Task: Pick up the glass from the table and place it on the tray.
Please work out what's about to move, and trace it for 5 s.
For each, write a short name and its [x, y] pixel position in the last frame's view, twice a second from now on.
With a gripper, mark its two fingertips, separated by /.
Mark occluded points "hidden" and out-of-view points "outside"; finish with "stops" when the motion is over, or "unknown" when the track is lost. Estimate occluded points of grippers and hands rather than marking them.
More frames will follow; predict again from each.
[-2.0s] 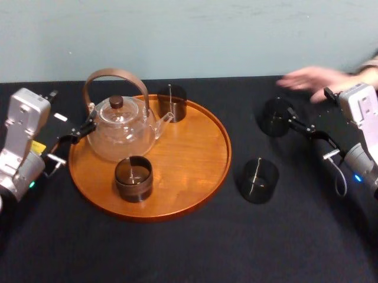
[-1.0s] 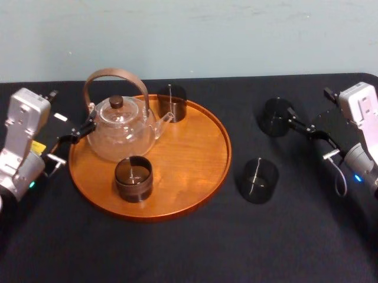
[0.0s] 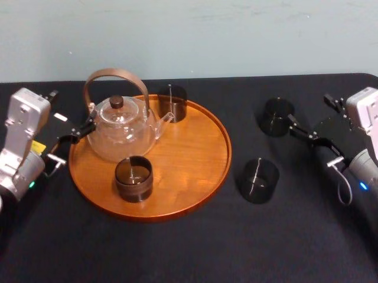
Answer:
robot's right gripper: [292, 118]/[326, 101] [288, 136]/[321, 115] [273, 166]/[304, 142] [257, 185]/[286, 159] [258, 187]/[286, 162] [253, 193]/[280, 169] [251, 195]/[278, 172] [250, 192]/[276, 170] [244, 187]/[269, 166] [240, 189]/[266, 168] [242, 187]/[265, 168]

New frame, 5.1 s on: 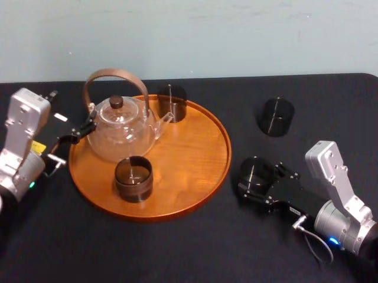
smoky glass cup: [256, 178] [256, 176] [256, 174] [251, 164] [243, 156] [226, 151] [210, 149] [196, 153] [190, 157] [186, 162] [182, 166]
robot's right gripper: [242, 187]/[265, 168] [242, 185]/[265, 166] [242, 183]/[265, 163] [240, 174]/[264, 154] [228, 166]/[252, 144] [210, 162]/[234, 139] [196, 159]/[219, 137] [182, 163]/[204, 141] [176, 167]/[198, 146] [172, 171]/[194, 149] [168, 176]/[190, 154]

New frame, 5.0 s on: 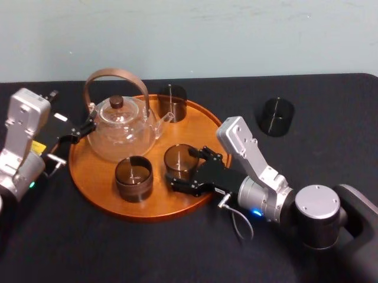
robot's right gripper: [168, 176]/[190, 154] [166, 181]/[188, 159] [166, 182]/[187, 161] [166, 188]/[189, 164] [169, 182]/[193, 156] [172, 180]/[196, 153] [176, 182]/[201, 154] [202, 181]/[228, 155] [234, 171]/[261, 148] [270, 154]/[299, 139] [288, 138]/[318, 126]

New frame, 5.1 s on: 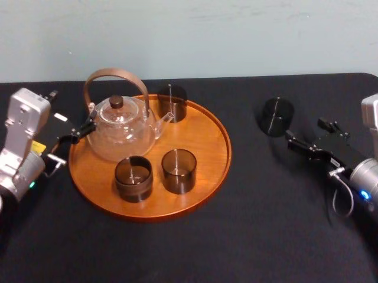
smoky glass cup: [276, 117] [276, 117] [276, 117] [276, 117] [275, 117] [274, 117] [274, 117] [273, 116] [272, 116] [271, 116] [267, 114]
robot's right gripper: [289, 135]/[319, 124] [282, 128]/[311, 117] [277, 125]/[305, 114] [270, 121]/[298, 111] [264, 119]/[291, 109] [264, 121]/[291, 111] [262, 119]/[289, 110] [261, 119]/[288, 109] [262, 118]/[286, 109] [262, 118]/[286, 110] [261, 115]/[285, 106]

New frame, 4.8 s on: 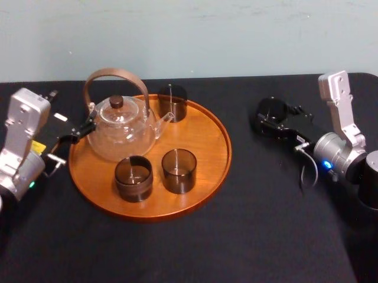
smoky glass cup: [270, 117] [263, 109] [236, 111] [214, 120] [206, 124] [204, 125] [201, 127] [199, 129] stops
robot's right gripper: [261, 118]/[285, 109] [252, 113]/[276, 101] [227, 117]/[250, 103] [204, 127]/[227, 111] [197, 130]/[219, 114] [195, 130]/[217, 115] [191, 132]/[213, 117] [189, 134]/[211, 118] [189, 135]/[213, 117] [195, 139]/[220, 122] [222, 142]/[247, 125]

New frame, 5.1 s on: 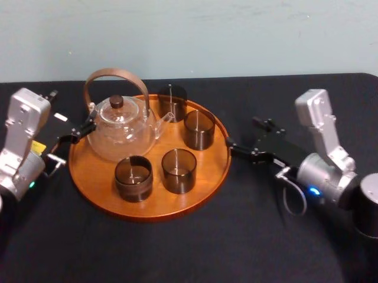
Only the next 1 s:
robot's right gripper: [228, 141]/[254, 124] [268, 129]/[297, 115] [281, 123]/[311, 111]

